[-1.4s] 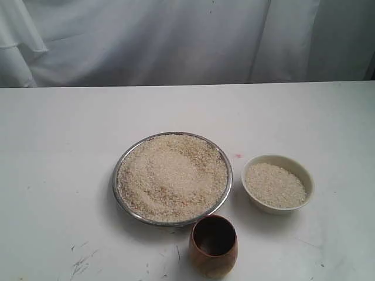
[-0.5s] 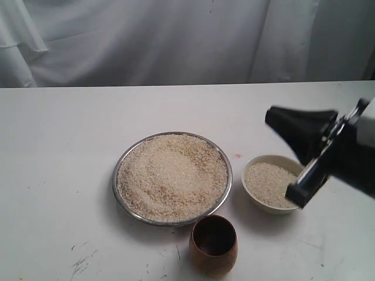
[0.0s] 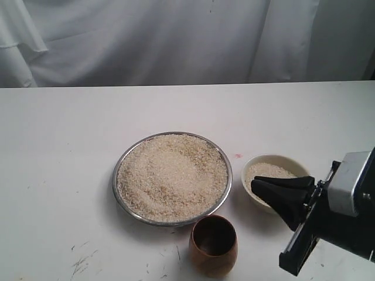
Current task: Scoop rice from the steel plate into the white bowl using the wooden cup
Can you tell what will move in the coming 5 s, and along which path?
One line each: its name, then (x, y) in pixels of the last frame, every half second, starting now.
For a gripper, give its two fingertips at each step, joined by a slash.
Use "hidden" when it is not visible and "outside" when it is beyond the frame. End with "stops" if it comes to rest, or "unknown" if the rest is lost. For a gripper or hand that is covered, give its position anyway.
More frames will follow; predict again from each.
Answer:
wooden cup: (213, 246) (213, 246) (213, 246) (213, 246) (213, 246) (213, 246) (214, 242) (216, 211) (206, 143) (208, 111) (210, 99)
robot's right gripper: (256, 181)/(256, 181) (260, 178)/(260, 177) (233, 239)/(263, 181) (225, 273)/(245, 212) (211, 274)/(229, 212) (204, 265)/(228, 208) (205, 262)/(226, 222) (200, 246)/(225, 209) (189, 161)/(217, 131) (199, 114)/(229, 88) (189, 103)/(222, 83)

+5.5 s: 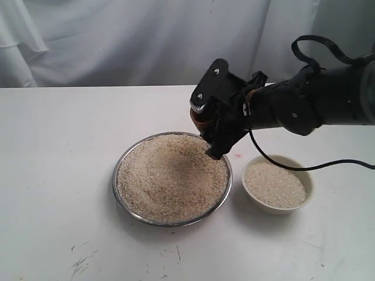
wooden cup: (210, 115) (199, 143) (193, 161) (190, 162) (183, 158) (177, 158) stops
robot's right gripper: (208, 135)/(227, 103) (204, 156)/(210, 121) (195, 179)/(197, 146) (193, 179)/(196, 146) (184, 175)/(188, 142) (175, 175)/(181, 143) (165, 176)/(174, 145) (163, 176)/(179, 145) (161, 177)/(181, 151) (159, 170)/(180, 150) (161, 160)/(178, 139)

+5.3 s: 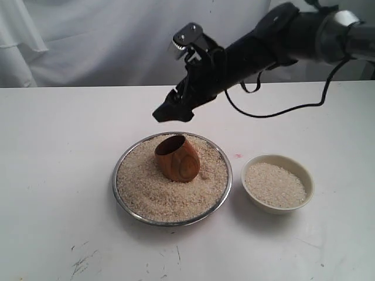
wooden cup: (178, 158) (178, 158) (178, 158) (178, 158) (178, 158) (178, 158) (178, 157) (180, 157) (182, 157) (184, 157) (186, 156)
robot's right gripper: (158, 116)/(179, 90) (157, 75)/(182, 46) (186, 84)/(222, 55) (171, 128)/(201, 96) (185, 150)/(208, 120) (184, 168)/(207, 143) (170, 169)/(193, 143) (166, 167)/(191, 142) (163, 165)/(190, 144) (164, 162)/(192, 144) (162, 161)/(187, 145)

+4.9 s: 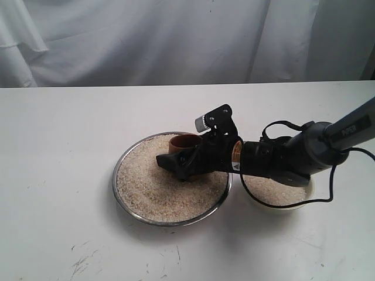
wooden cup: (186, 156) (184, 154) (187, 149) (191, 136) (188, 116) (190, 101) (195, 106) (192, 117) (173, 120) (160, 127) (161, 136)
robot's right gripper: (161, 159)/(188, 142) (162, 162)/(185, 147) (165, 173)/(185, 150) (175, 151)/(192, 123) (171, 128)/(190, 101) (173, 107)/(193, 80) (194, 128)/(197, 93) (194, 131)/(179, 100) (179, 133)/(157, 107) (169, 136)/(145, 115) (169, 145)/(144, 126)

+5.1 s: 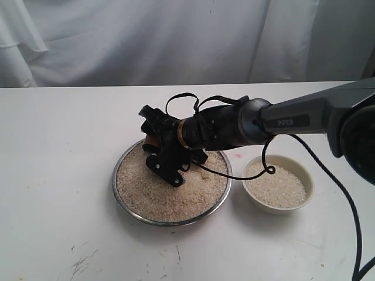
wooden cup: (162, 138) (165, 141) (167, 144) (168, 148) (170, 152) (170, 157) (174, 161) (191, 148) (230, 122) (270, 122) (294, 136)
robot's right gripper: (171, 151)/(146, 131) (172, 156)/(152, 130) (173, 158)/(155, 132) (175, 162)/(158, 134) (178, 170)/(160, 141) (170, 185)/(154, 153) (172, 191)/(163, 158) (187, 167)/(177, 134) (233, 142)/(222, 108) (283, 144)/(266, 110) (310, 160)/(286, 128)

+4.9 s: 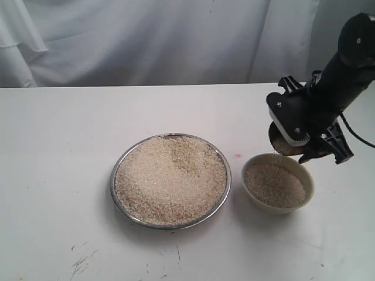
wooden cup: (293, 136) (296, 136) (291, 138) (289, 142) (288, 142) (284, 141) (256, 136) (198, 121) (175, 120) (156, 125) (145, 136)
robot's right gripper: (305, 158)/(283, 126) (307, 154)/(280, 124) (306, 150)/(274, 125) (312, 153)/(276, 131) (311, 144)/(273, 124) (319, 135)/(278, 119) (254, 149)/(234, 116) (210, 144)/(190, 115) (187, 133)/(163, 108) (163, 129)/(140, 108) (155, 141)/(128, 127)

